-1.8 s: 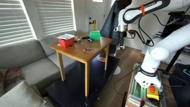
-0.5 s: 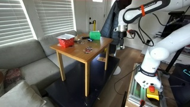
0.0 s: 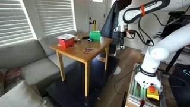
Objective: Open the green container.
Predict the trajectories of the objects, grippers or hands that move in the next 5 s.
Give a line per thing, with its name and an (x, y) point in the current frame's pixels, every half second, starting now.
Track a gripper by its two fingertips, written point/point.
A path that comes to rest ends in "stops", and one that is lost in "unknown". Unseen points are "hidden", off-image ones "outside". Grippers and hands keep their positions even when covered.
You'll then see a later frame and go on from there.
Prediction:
gripper: (121, 48)/(121, 50) (118, 43)/(119, 45) (114, 33)/(115, 36) (106, 26)/(107, 30) (105, 26)/(105, 30) (102, 26)/(103, 30) (98, 28)/(99, 32) (96, 29)/(97, 33) (96, 31)/(96, 34) (96, 32)/(96, 34) (97, 32)/(97, 33)

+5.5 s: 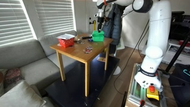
green plastic container with hinged lid: (98, 36) (99, 37) (101, 37) (102, 37) (101, 37) (100, 37) (100, 37) (100, 38) (100, 40) stops
gripper: (99, 33)/(99, 33) (100, 33)/(101, 32) (102, 34)/(103, 31) (102, 35)/(103, 31) (101, 36)/(101, 32) (101, 35)/(100, 31) (100, 35)/(100, 31) (100, 34)/(99, 31) (99, 27)/(97, 26) (101, 16)/(99, 18) (102, 13)/(100, 15)

